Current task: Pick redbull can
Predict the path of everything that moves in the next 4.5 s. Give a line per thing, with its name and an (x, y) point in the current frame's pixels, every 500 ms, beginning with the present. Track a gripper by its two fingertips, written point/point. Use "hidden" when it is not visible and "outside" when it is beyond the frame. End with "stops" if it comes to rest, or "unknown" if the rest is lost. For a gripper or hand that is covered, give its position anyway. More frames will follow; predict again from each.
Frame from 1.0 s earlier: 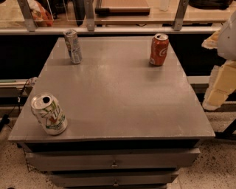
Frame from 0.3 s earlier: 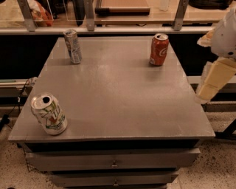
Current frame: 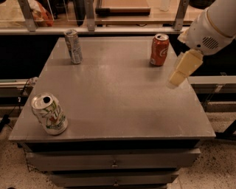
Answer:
silver and blue Red Bull can: (73, 47) (73, 47) (73, 47) (73, 47) (73, 47) (73, 47) (73, 47) (75, 45) (80, 41) (87, 35)
robot gripper: (171, 86)/(179, 38) (140, 74)/(151, 36) (120, 68)/(134, 34) (105, 68)/(123, 36) (83, 66)/(104, 40) (73, 59)/(92, 37) (65, 53)/(82, 36) (63, 47)/(76, 35) (72, 41)/(78, 34) (78, 34)/(84, 27)

